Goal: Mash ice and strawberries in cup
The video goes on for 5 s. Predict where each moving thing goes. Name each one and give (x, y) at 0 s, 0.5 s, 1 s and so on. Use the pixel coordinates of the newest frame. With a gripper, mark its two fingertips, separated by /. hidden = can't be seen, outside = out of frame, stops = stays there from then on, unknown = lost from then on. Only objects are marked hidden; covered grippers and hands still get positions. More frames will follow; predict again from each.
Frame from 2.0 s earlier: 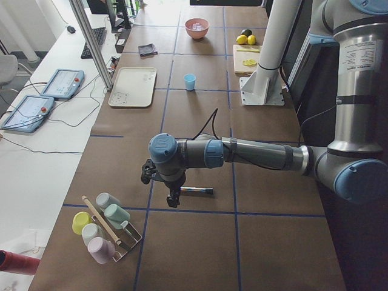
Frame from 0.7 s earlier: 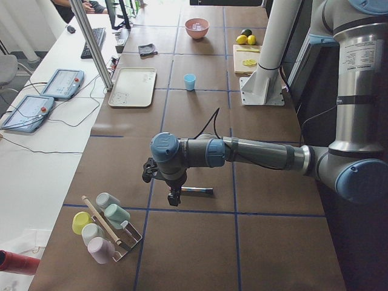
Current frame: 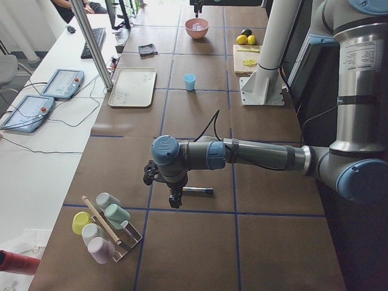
clear ice cube: (198, 27) (198, 27) (198, 27) (198, 27) (198, 27) (198, 27) (198, 27) (198, 27) (197, 29) (195, 38) (193, 47)
robot's right gripper: (197, 19)/(201, 15) (198, 27)/(202, 23) (199, 29)/(203, 25) (199, 31)/(203, 26) (199, 31)/(203, 27) (199, 31)/(203, 27) (198, 32)/(201, 28) (198, 32)/(200, 29) (198, 29)/(199, 28) (193, 30)/(194, 29) (192, 52)/(193, 51)

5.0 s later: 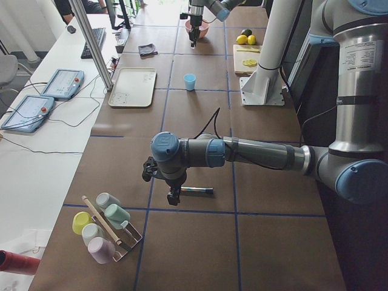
robot's right gripper: (192, 53)/(193, 53) (191, 71)/(192, 70) (190, 75)/(192, 74) (187, 72)/(193, 68) (184, 46)/(190, 42) (193, 26)/(195, 21) (201, 22)/(200, 17) (200, 25)/(199, 20) (200, 27)/(199, 22) (199, 29)/(198, 24) (198, 28)/(198, 26)

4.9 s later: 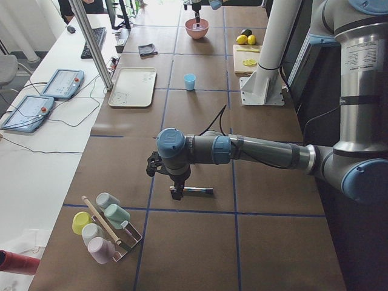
clear ice cube: (198, 26) (197, 25) (195, 27) (193, 38) (194, 55) (194, 68) hidden hidden hidden hidden hidden
robot's right gripper: (198, 29)/(198, 26) (198, 27)/(198, 26) (197, 27)/(197, 26) (192, 41)/(193, 40) (193, 66)/(194, 65) (192, 76)/(193, 75) (190, 77)/(192, 76) (188, 74)/(193, 70) (187, 49)/(190, 45) (195, 32)/(196, 27) (197, 27)/(198, 21)

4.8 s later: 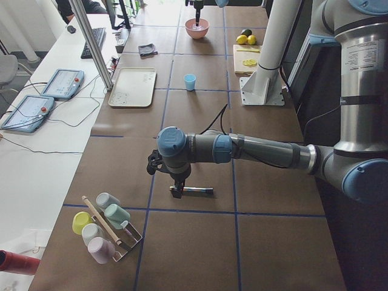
clear ice cube: (195, 28) (195, 28) (195, 28) (195, 28) (195, 28) (193, 27) (192, 39) (190, 51) (189, 61) (188, 67) (188, 72)
robot's right gripper: (197, 28)/(198, 22) (196, 28)/(196, 22) (195, 30)/(195, 24) (195, 30)/(195, 24) (195, 30)/(195, 27) (194, 28)/(194, 27) (189, 29)/(190, 28) (189, 47)/(190, 47) (188, 67)/(189, 66) (187, 73)/(189, 72) (187, 74)/(190, 73)

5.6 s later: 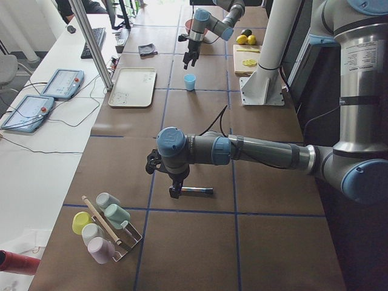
robot's left gripper: (179, 194)/(186, 173) (176, 179)/(184, 161) (181, 161)/(185, 145) (188, 158)/(190, 144) (191, 160)/(194, 146) (193, 161)/(195, 147) (193, 162)/(195, 148) (193, 159)/(194, 150) (188, 140)/(188, 135) (187, 101)/(186, 96) (192, 83)/(192, 79)
robot's right gripper: (185, 70)/(192, 68) (178, 43)/(185, 42) (181, 26)/(186, 23) (185, 21)/(189, 18) stops

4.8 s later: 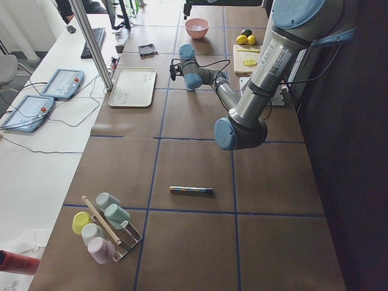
robot's left gripper: (190, 88)/(189, 84) (193, 80)/(192, 76) (190, 76)/(190, 72) (188, 77)/(187, 72) (187, 79)/(186, 68) (181, 89)/(180, 76) (172, 128)/(175, 114) (168, 171)/(172, 156) (175, 192)/(178, 177) (179, 199)/(181, 184) (181, 198)/(183, 183)
robot's right gripper: (186, 21)/(189, 18) (185, 21)/(188, 18) (185, 21)/(188, 18) (185, 21)/(188, 18) (185, 21)/(188, 18) (185, 21)/(188, 18) (186, 15)/(188, 12) (187, 12)/(189, 8) stops

